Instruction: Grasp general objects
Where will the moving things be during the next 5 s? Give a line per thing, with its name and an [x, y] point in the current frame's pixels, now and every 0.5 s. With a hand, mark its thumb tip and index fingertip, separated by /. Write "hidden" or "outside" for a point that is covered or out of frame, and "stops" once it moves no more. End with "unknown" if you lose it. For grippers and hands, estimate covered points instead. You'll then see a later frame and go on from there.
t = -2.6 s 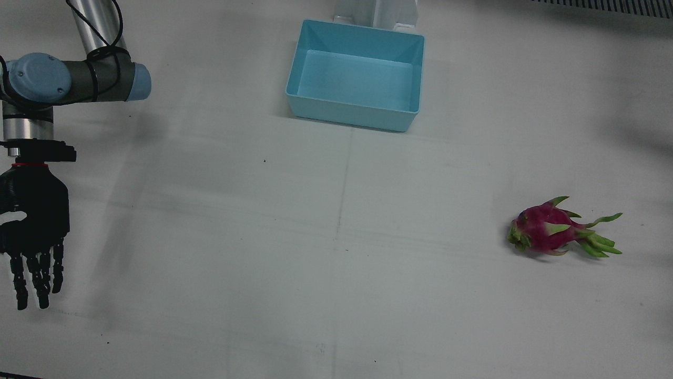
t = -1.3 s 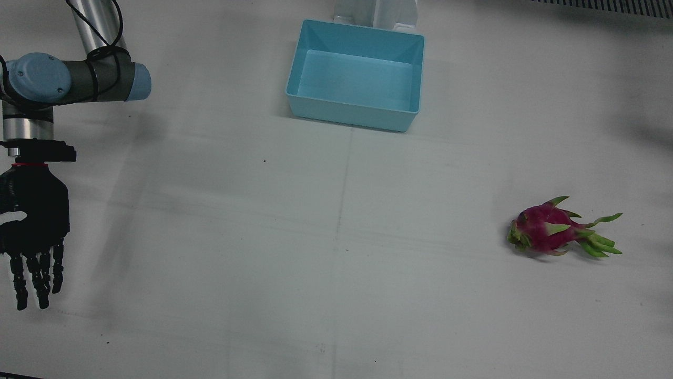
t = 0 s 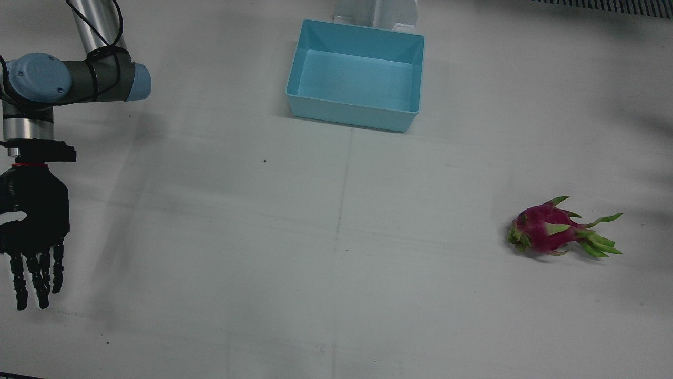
right white robot hand: outside outside [626, 175]/[609, 224] [604, 181]/[583, 228] [582, 187]/[555, 233] [561, 190]/[533, 236] [540, 192]/[513, 240] [539, 197]/[513, 247] [547, 202]/[519, 253] [556, 204]/[519, 252] [559, 199]/[523, 234]

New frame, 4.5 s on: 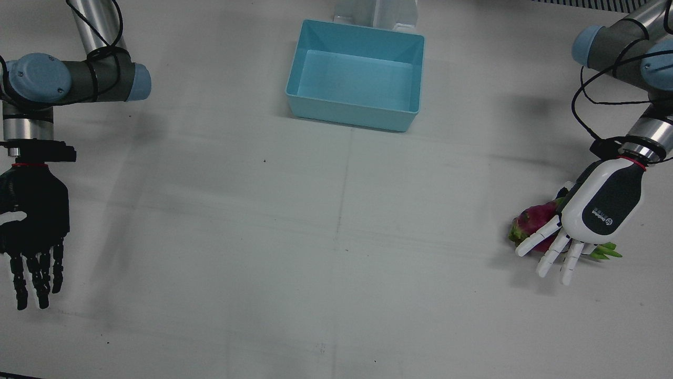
pink dragon fruit: [552, 230] [558, 222] [564, 215] [576, 201] [600, 175] [624, 150] [610, 114] [580, 76] [551, 37] [516, 18] [486, 8]
right white robot hand: [556, 204]/[518, 253] [559, 199]/[523, 235] [562, 195]/[527, 217] [573, 181]/[544, 194] [600, 152]/[584, 162] [627, 122]/[625, 129] [617, 88]/[618, 91] [591, 53]/[593, 51] [566, 17]/[567, 11] [532, 4]/[528, 1] [502, 1]/[492, 0]

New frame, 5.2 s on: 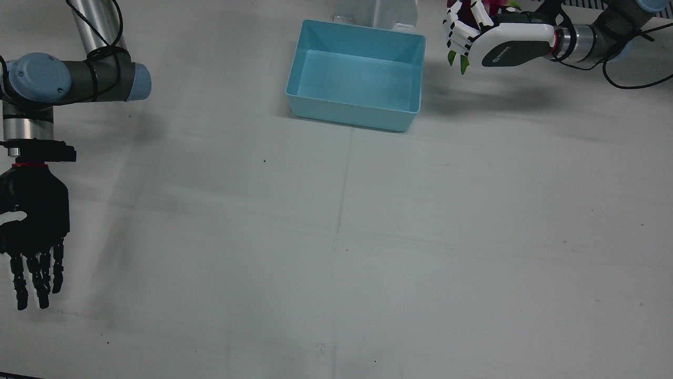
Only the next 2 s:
pink dragon fruit: [475, 5] [455, 4] [435, 3] [406, 14] [333, 81]
right white robot hand: [491, 0]/[478, 0] [472, 0]/[452, 0] [453, 0]/[426, 0] [436, 0]/[401, 0] [431, 0]/[387, 0]

